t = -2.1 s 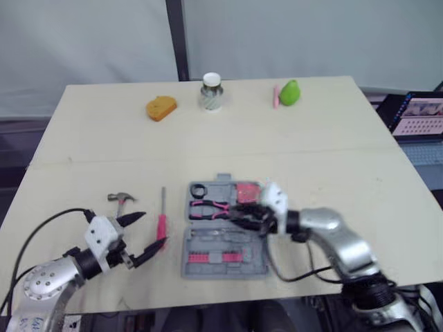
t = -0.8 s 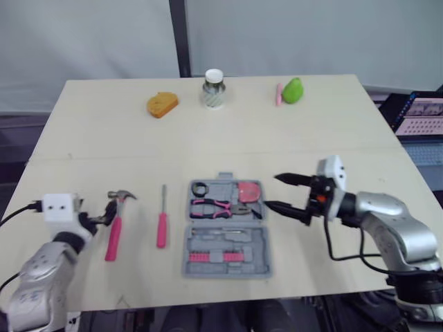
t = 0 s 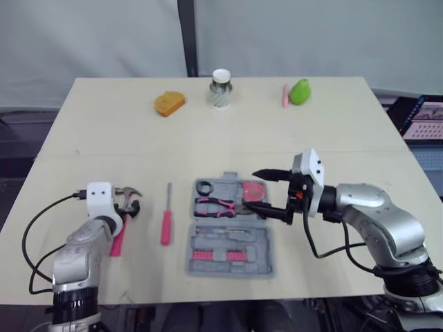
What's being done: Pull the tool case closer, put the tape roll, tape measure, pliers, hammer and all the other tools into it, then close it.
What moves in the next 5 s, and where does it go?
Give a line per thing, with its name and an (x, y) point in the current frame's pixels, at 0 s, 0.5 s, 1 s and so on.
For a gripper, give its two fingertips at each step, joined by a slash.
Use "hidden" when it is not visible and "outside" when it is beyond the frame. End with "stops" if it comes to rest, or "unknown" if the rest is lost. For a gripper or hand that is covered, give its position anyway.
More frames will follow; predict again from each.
pink-handled hammer: (123, 220) (125, 218) (124, 213) (148, 213) (189, 220) (217, 226) (226, 234) (232, 239) stops
left gripper: (109, 207)/(137, 201) (121, 200)/(135, 198) (129, 195)/(136, 195) (161, 200)/(167, 202) (209, 214)/(213, 220) (242, 226)/(244, 233) (251, 234)/(253, 240) (257, 238)/(258, 244) stops
right gripper: (252, 174)/(242, 203) (253, 174)/(243, 203) (258, 178)/(249, 208) (267, 191)/(260, 224) (277, 209)/(270, 244) (289, 221)/(282, 256) (300, 220)/(294, 256) (302, 221)/(297, 257) (308, 221)/(303, 257) stops

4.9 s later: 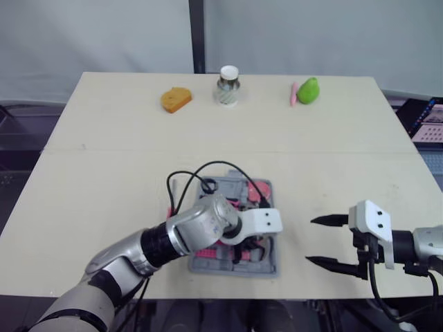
pink tape measure: (259, 191) (259, 191) (259, 191) (257, 188) (256, 186) (254, 183) (254, 183) (254, 183) (254, 183) (254, 185) (251, 190)
left gripper: (257, 241)/(258, 247) (258, 241)/(259, 247) (260, 240)/(261, 246) (252, 227)/(258, 236) (245, 214)/(254, 225) (237, 201)/(251, 214) (240, 215)/(247, 223) (243, 229)/(244, 232) (242, 230)/(244, 232) (242, 232)/(243, 235) (239, 237)/(241, 239)
right gripper: (310, 221)/(305, 257) (309, 221)/(303, 257) (308, 221)/(302, 257) (307, 220)/(300, 256) (305, 219)/(299, 255) (304, 217)/(298, 253) (302, 214)/(295, 249) (300, 210)/(292, 246) (300, 214)/(292, 248) (302, 214)/(294, 250) (302, 216)/(295, 251)

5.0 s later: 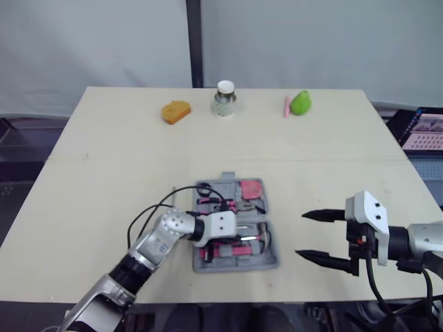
pink-handled screwdriver: (172, 219) (169, 217) (169, 217) (169, 217) (169, 217) (171, 216) (172, 215) (170, 214) (168, 201) (194, 202) (231, 237)
left gripper: (239, 237)/(241, 239) (205, 235)/(209, 239) (84, 211)/(109, 221) (115, 211)/(142, 217) (146, 212)/(174, 213) (152, 215)/(180, 215) (157, 217)/(183, 217) (162, 217)/(177, 217) (162, 203)/(170, 207) (181, 201)/(186, 209) (218, 234)/(221, 241)
right gripper: (302, 216)/(295, 251) (314, 211)/(306, 241) (356, 205)/(339, 221) (331, 192)/(318, 214) (305, 179)/(298, 207) (296, 180)/(292, 210) (288, 180)/(287, 213) (286, 180)/(285, 214) (285, 187)/(285, 222) (291, 204)/(294, 244) (297, 219)/(300, 262)

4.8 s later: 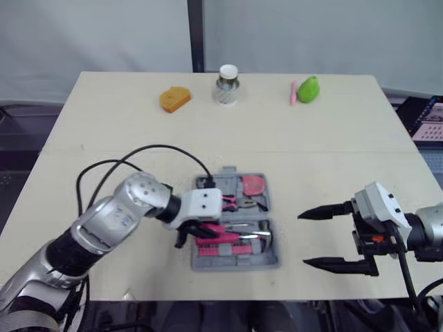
pink-handled screwdriver: (232, 230) (230, 246) (231, 252) (235, 257) stops
left gripper: (215, 228)/(218, 235) (222, 243)/(224, 250) (226, 250)/(228, 257) (232, 255)/(233, 262) (232, 256)/(233, 263) (232, 257)/(233, 264) (232, 258)/(234, 264) (232, 258)/(234, 263) (234, 255)/(234, 258) (227, 252)/(227, 256) (211, 238)/(211, 241)
right gripper: (298, 217)/(302, 261) (295, 221)/(297, 265) (290, 221)/(290, 264) (289, 222)/(289, 265) (289, 224)/(288, 266) (288, 225)/(287, 267) (288, 224)/(287, 267) (288, 223)/(287, 266) (291, 221)/(289, 264) (292, 222)/(290, 261) (289, 221)/(288, 243)

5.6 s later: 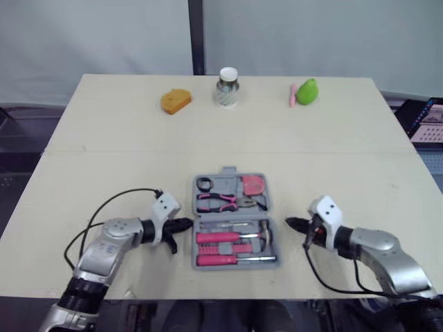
pink-handled hammer: (234, 237) (233, 248) (231, 260) (230, 264) (229, 264) (230, 264) (230, 264) (226, 262) (227, 265) (228, 267) hidden
pink-handled screwdriver: (235, 259) (233, 273) (232, 286) (232, 291) (231, 291) (232, 291) (231, 291) (229, 290) (227, 292) (226, 294) hidden
grey tool case: (234, 221) (233, 232) (232, 243) (231, 247) (230, 246) (232, 247) (231, 247) (226, 243) (229, 248) (229, 256) (228, 268)
pink and black pliers: (226, 203) (225, 212) (224, 222) (224, 226) (222, 225) (224, 225) (223, 225) (215, 224) (219, 228) (221, 230) hidden
pink tape measure: (253, 185) (254, 194) (254, 203) (253, 207) (252, 206) (253, 206) (252, 206) (246, 199) (254, 209) (259, 214) hidden
black tape roll: (204, 184) (204, 193) (203, 201) (202, 205) (200, 205) (202, 204) (201, 205) (192, 202) (195, 207) (197, 210) hidden
left gripper: (192, 221)/(193, 223) (194, 229)/(194, 231) (195, 237)/(195, 239) (191, 239)/(192, 241) (177, 242)/(177, 245) (194, 275)/(194, 279) (198, 277)/(199, 280) (195, 279)/(195, 282) (198, 273)/(198, 276) (188, 264)/(188, 267) (156, 250)/(156, 253)
right gripper: (286, 219)/(286, 222) (278, 228)/(278, 230) (270, 236)/(270, 239) (271, 237)/(271, 241) (286, 224)/(281, 233) (257, 210)/(263, 214) (251, 208)/(258, 213) (248, 201)/(255, 205) (251, 210)/(262, 206) (253, 223)/(265, 222) (254, 243)/(263, 262)

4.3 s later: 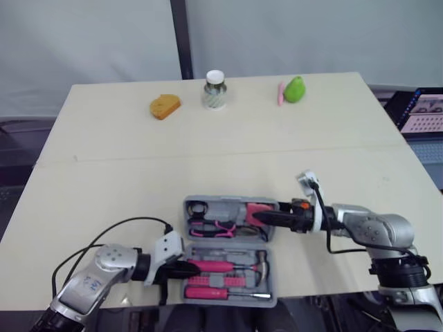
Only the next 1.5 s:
grey tool case: (230, 251) (228, 263) (227, 273) (227, 273)
left gripper: (201, 269)/(201, 273) (168, 255)/(169, 258) (136, 237)/(140, 242) (109, 206)/(129, 223)
right gripper: (252, 215)/(267, 206) (253, 235)/(264, 246) (270, 241)/(273, 267) (330, 205)/(319, 221)

